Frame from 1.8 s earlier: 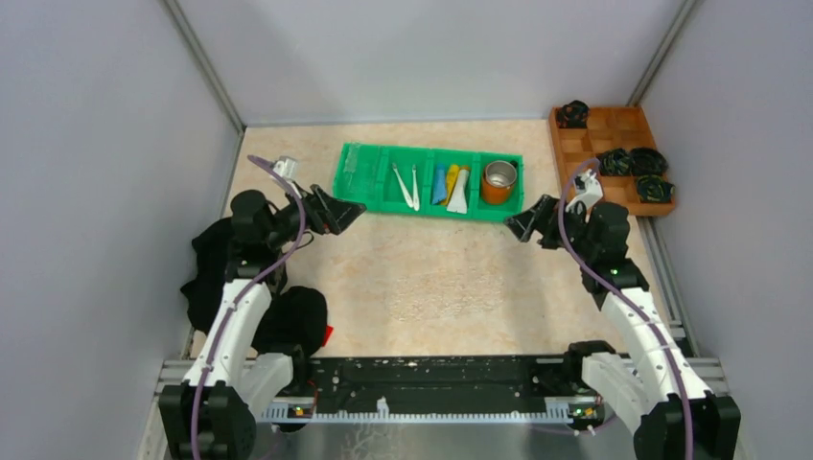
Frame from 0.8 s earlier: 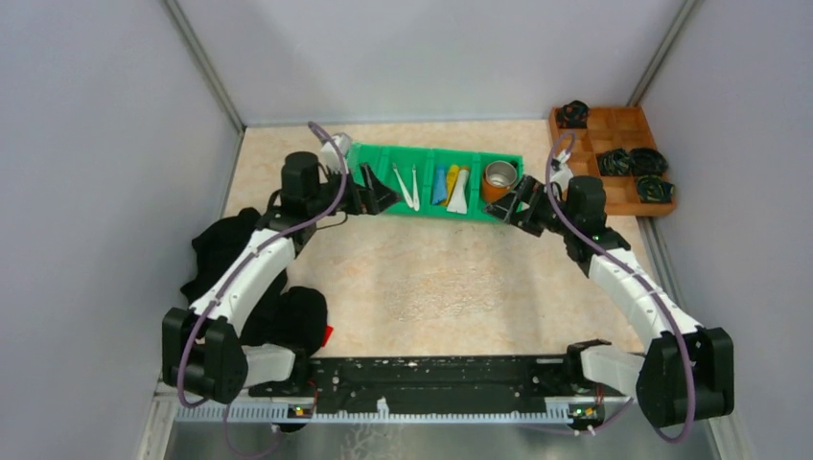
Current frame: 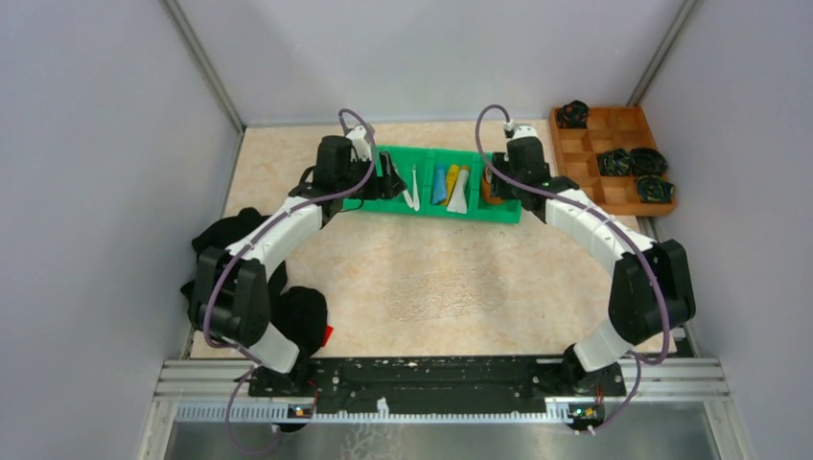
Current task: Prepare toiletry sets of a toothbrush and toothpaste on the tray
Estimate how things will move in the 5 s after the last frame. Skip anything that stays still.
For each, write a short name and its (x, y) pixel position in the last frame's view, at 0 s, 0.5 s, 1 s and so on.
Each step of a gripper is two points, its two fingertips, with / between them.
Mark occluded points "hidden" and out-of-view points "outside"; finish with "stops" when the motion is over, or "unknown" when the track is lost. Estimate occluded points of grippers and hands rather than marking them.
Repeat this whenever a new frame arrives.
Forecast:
clear plastic holder: hidden hidden (360, 172) (361, 171) (362, 170) (385, 191) (414, 234) (433, 263) (440, 266) stops
left gripper: (406, 186)/(399, 193) (400, 188)/(393, 196) (370, 162)/(354, 169) (362, 163)/(347, 168) (355, 164)/(341, 168) (371, 187)/(365, 192) (402, 228)/(395, 236) (429, 255)/(421, 263) (434, 256)/(424, 264) (418, 246)/(410, 254) (399, 282)/(391, 288)
right gripper: (489, 182)/(498, 200) (485, 180)/(502, 188) (490, 182)/(499, 197) (497, 192)/(504, 206) (503, 203)/(509, 216) (505, 207)/(512, 220) (507, 214)/(514, 226) (507, 220)/(514, 233) (502, 226)/(509, 239) (479, 241)/(487, 251) (467, 246)/(475, 255)

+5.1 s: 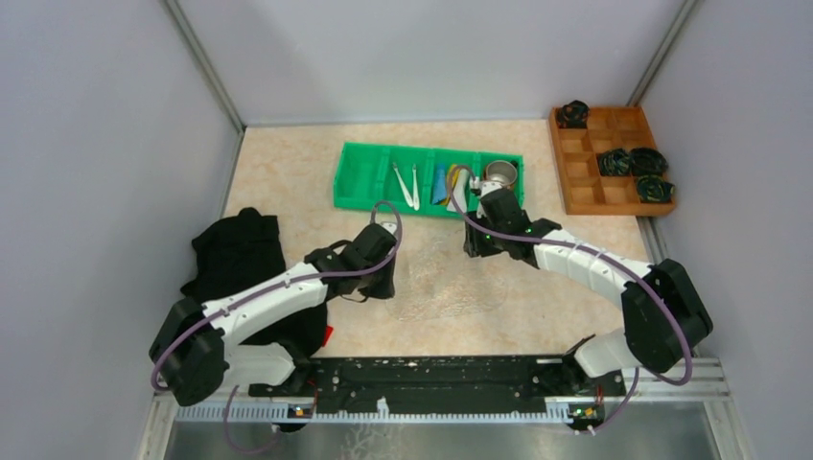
clear plastic holder: (440, 266) (440, 266) (441, 272) (442, 273) (442, 273) (442, 273) (442, 274) (442, 278) (444, 289) (449, 300) (453, 302)
left gripper: (394, 291)/(386, 297) (407, 275)/(401, 282) (415, 262)/(408, 269) (417, 254)/(409, 260) (418, 253)/(410, 259) (417, 245)/(409, 251) (413, 238)/(406, 244) (407, 236)/(399, 243) stops
right gripper: (464, 248)/(471, 257) (460, 250)/(469, 258) (460, 258)/(469, 266) (461, 263)/(470, 272) (460, 262)/(469, 271) (454, 265)/(465, 274) (447, 273)/(459, 283) (440, 289)/(451, 299) (447, 304)/(459, 317) (460, 315)/(473, 331) (468, 320)/(483, 336)

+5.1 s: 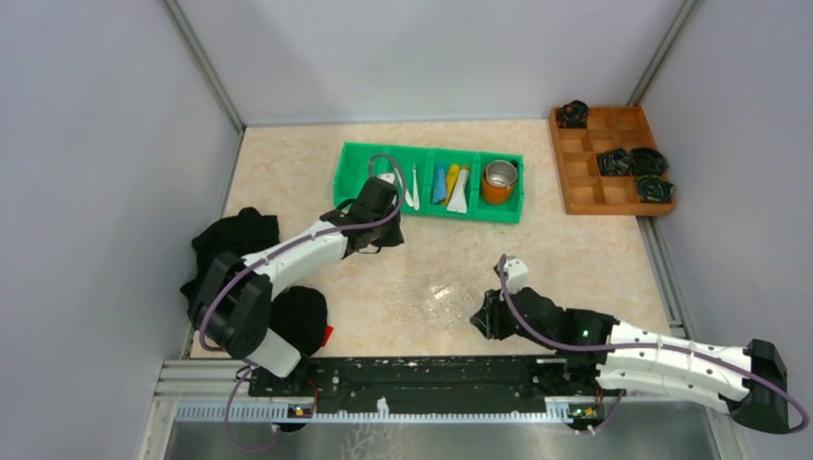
left gripper: (404, 240)/(396, 247) (399, 278)/(393, 283) (403, 292)/(396, 297) (419, 295)/(414, 300) (434, 287)/(430, 292) (438, 281)/(433, 286) (428, 286)/(423, 290) (423, 289)/(418, 292) (419, 287)/(414, 292) (408, 273)/(401, 279) (401, 260)/(392, 266)
right gripper: (470, 320)/(485, 337) (489, 289)/(493, 303) (505, 268)/(510, 281) (510, 267)/(516, 277) (509, 274)/(518, 281) (498, 281)/(508, 287) (479, 280)/(488, 287) (470, 279)/(479, 287) (471, 271)/(480, 278) (490, 224)/(504, 229) (492, 189)/(504, 198)

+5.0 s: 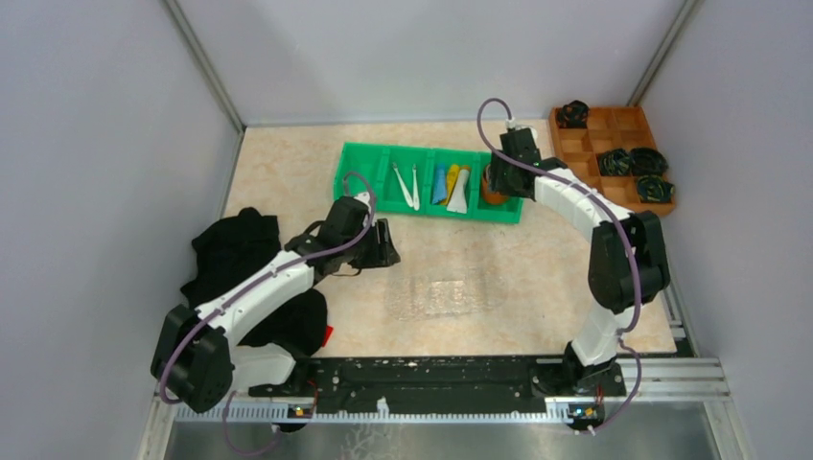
steel cup: (499, 178) (499, 178) (499, 178) (499, 178) (499, 178) (499, 178) (499, 178) (499, 178) (499, 178) (498, 198) (504, 275)
left gripper: (400, 259)/(391, 266) (398, 269)/(389, 276) (399, 269)/(389, 276) (398, 271)/(388, 277) (398, 274)/(387, 280) stops
right gripper: (492, 187)/(504, 196) (494, 181)/(507, 188) (493, 171)/(508, 179) (490, 174)/(506, 179) (490, 177)/(506, 182) (488, 175)/(504, 180) (486, 176)/(501, 180) (486, 176)/(499, 181) (486, 175)/(496, 179) (492, 193)/(500, 197) (500, 267)/(507, 272)

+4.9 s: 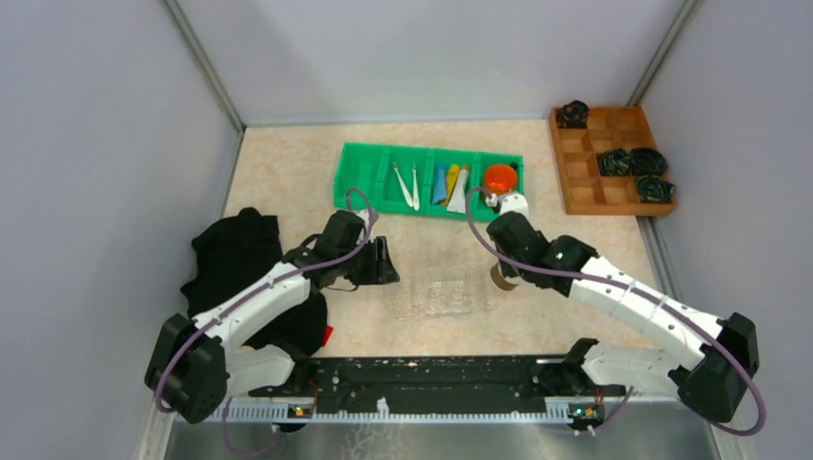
steel cup: (506, 273) (494, 284) (492, 285) (490, 285) (489, 283) (489, 283) (489, 283) (489, 283) (489, 283) (489, 283) hidden
orange mug: (499, 184) (499, 184) (499, 184) (499, 184) (499, 184) (499, 186) (499, 187) (498, 186) (492, 177) hidden (405, 256)
white toothbrush: (404, 187) (404, 187) (404, 187) (404, 187) (404, 187) (406, 181) (408, 175) (411, 170) (418, 169) stops
white toothbrush: (415, 188) (415, 188) (415, 188) (415, 188) (415, 188) (418, 184) (420, 179) (423, 175) stops
left gripper: (400, 278)/(390, 283) (400, 279)/(390, 284) (398, 283)/(388, 288) (399, 283)/(389, 288) (400, 285)/(389, 290) (400, 285)/(387, 290) (399, 286)/(384, 290) (398, 285)/(382, 289) (391, 272)/(375, 277) (355, 235)/(340, 243) (335, 235)/(319, 247)
right gripper: (502, 266)/(509, 271) (489, 272)/(496, 278) (487, 274)/(494, 280) (482, 274)/(497, 282) (469, 240)/(484, 245) (474, 220)/(487, 224) (479, 200)/(489, 203) (482, 182)/(491, 184) (468, 185)/(477, 189) (414, 251)/(422, 260) (387, 275)/(395, 281)

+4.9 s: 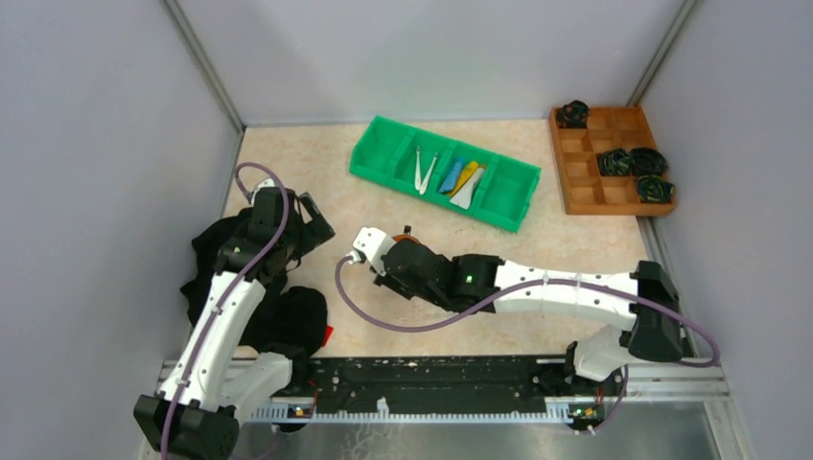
green compartment bin: (443, 174) (443, 174) (443, 174) (443, 174) (443, 174) (443, 174) (444, 174) (447, 172) (444, 173) (434, 188) (429, 201)
orange mug: (405, 253) (405, 278) (400, 287) stops
white toothbrush: (418, 169) (418, 169) (418, 169) (418, 169) (418, 169) (418, 169) (418, 169) (419, 168) (417, 173) (407, 193) (403, 207)
white toothbrush: (428, 174) (428, 174) (428, 174) (428, 174) (428, 174) (428, 174) (428, 174) (430, 173) (427, 176) (419, 194) (415, 208)
blue toothpaste tube: (451, 178) (451, 178) (451, 178) (451, 178) (451, 178) (451, 178) (451, 178) (453, 176) (450, 176) (443, 192) (441, 203)
yellow toothpaste tube: (464, 178) (464, 178) (464, 178) (464, 178) (464, 178) (464, 178) (464, 178) (465, 176) (462, 176) (454, 189) (451, 200)
white toothpaste tube: (467, 189) (467, 189) (467, 189) (467, 189) (467, 189) (467, 189) (468, 189) (470, 186) (469, 185) (462, 197) (460, 208)
left gripper: (334, 234)/(319, 245) (338, 246)/(321, 258) (339, 245)/(323, 257) (343, 242)/(326, 253) (354, 221)/(335, 232) (371, 181)/(353, 191) (382, 154)/(364, 163) (377, 163)/(361, 171) (370, 182)/(353, 190) (364, 195)/(345, 204) (361, 197)/(342, 206)
right gripper: (387, 272)/(395, 278) (385, 292)/(393, 299) (382, 299)/(390, 305) (380, 290)/(397, 302) (406, 247)/(421, 258) (466, 221)/(479, 231) (507, 207)/(520, 215) (518, 201)/(529, 208) (519, 195)/(529, 201) (518, 200)/(528, 205) (517, 207)/(527, 212)

